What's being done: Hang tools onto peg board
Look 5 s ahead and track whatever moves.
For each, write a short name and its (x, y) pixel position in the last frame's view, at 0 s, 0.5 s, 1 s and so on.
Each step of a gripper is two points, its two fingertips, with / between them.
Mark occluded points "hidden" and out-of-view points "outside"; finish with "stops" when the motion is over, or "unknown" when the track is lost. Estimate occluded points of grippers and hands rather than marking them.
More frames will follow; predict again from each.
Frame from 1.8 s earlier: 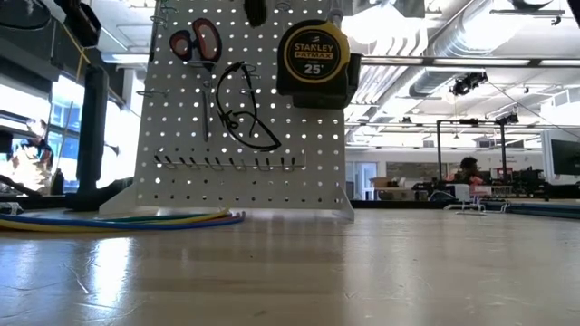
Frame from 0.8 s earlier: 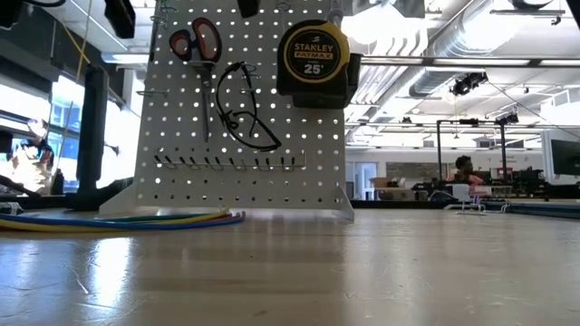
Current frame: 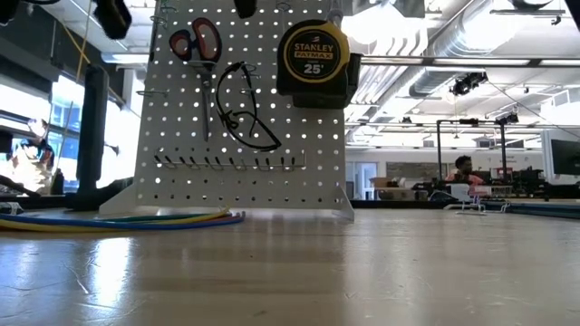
white pegboard stand: (242, 101) (242, 101) (242, 101) (242, 101) (242, 101) (242, 101) (242, 101) (242, 101) (246, 101) (265, 100) (266, 98)
red-handled scissors: (199, 63) (199, 63) (199, 63) (199, 63) (199, 63) (199, 63) (199, 63) (199, 63) (204, 63) (222, 57) (227, 49)
black safety glasses: (245, 109) (245, 109) (245, 109) (245, 109) (245, 109) (245, 109) (245, 109) (245, 109) (248, 109) (271, 106) (280, 102)
Stanley tape measure: (314, 56) (314, 56) (314, 56) (314, 56) (314, 56) (314, 56) (314, 56) (314, 56) (316, 56) (360, 53) (383, 52)
robot's left gripper: outside outside outside (125, 10)/outside (124, 33)/(124, 32) (138, 41)/(138, 41) (137, 44)/(137, 44) (153, 48)/(153, 48) (166, 55)/(166, 55) (179, 46)/(179, 46) (179, 32)/(179, 32)

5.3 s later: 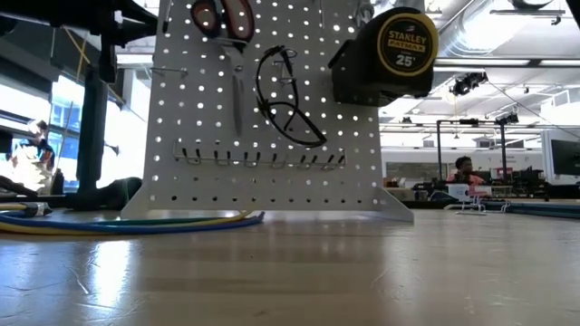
white pegboard stand: (266, 98) (265, 97) (264, 96) (263, 96) (263, 95) (263, 95) (263, 95) (258, 94) (250, 93) (245, 94) (243, 94)
red-handled scissors: (229, 44) (236, 36) (242, 30) (243, 28) (245, 26) (246, 24) (246, 24) (252, 22) (253, 18) (245, 17) (236, 18)
black safety glasses: (285, 100) (294, 96) (301, 93) (302, 92) (304, 91) (304, 91) (304, 91) (308, 87) (308, 84) (304, 84) (298, 85)
Stanley tape measure: (397, 52) (414, 52) (427, 52) (430, 52) (432, 52) (434, 52) (434, 52) (440, 51) (440, 51) (434, 50) (429, 50)
multicolored cable bundle: (120, 222) (125, 223) (129, 224) (130, 224) (131, 224) (131, 225) (131, 225) (134, 227) (140, 231) stops
robot's left gripper: (177, 28)/(177, 28) (179, 17)/(179, 17) (176, 14)/(176, 14) (179, 13)/(179, 13) (179, 14)/(179, 14) (179, 14)/(179, 14) (179, 14)/(179, 14) (179, 16)/(179, 16) outside (142, 25)/(142, 25) outside

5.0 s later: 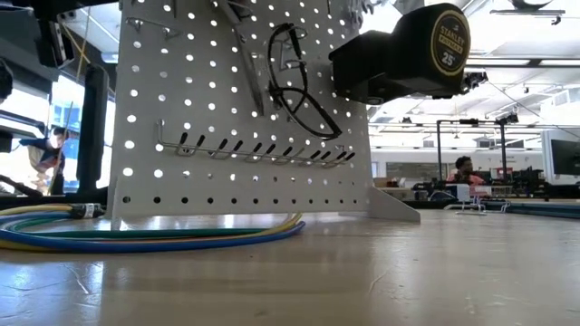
needle-nose pliers: (174, 4) (177, 5) (164, 5) (152, 5) (152, 7) (159, 8) stops

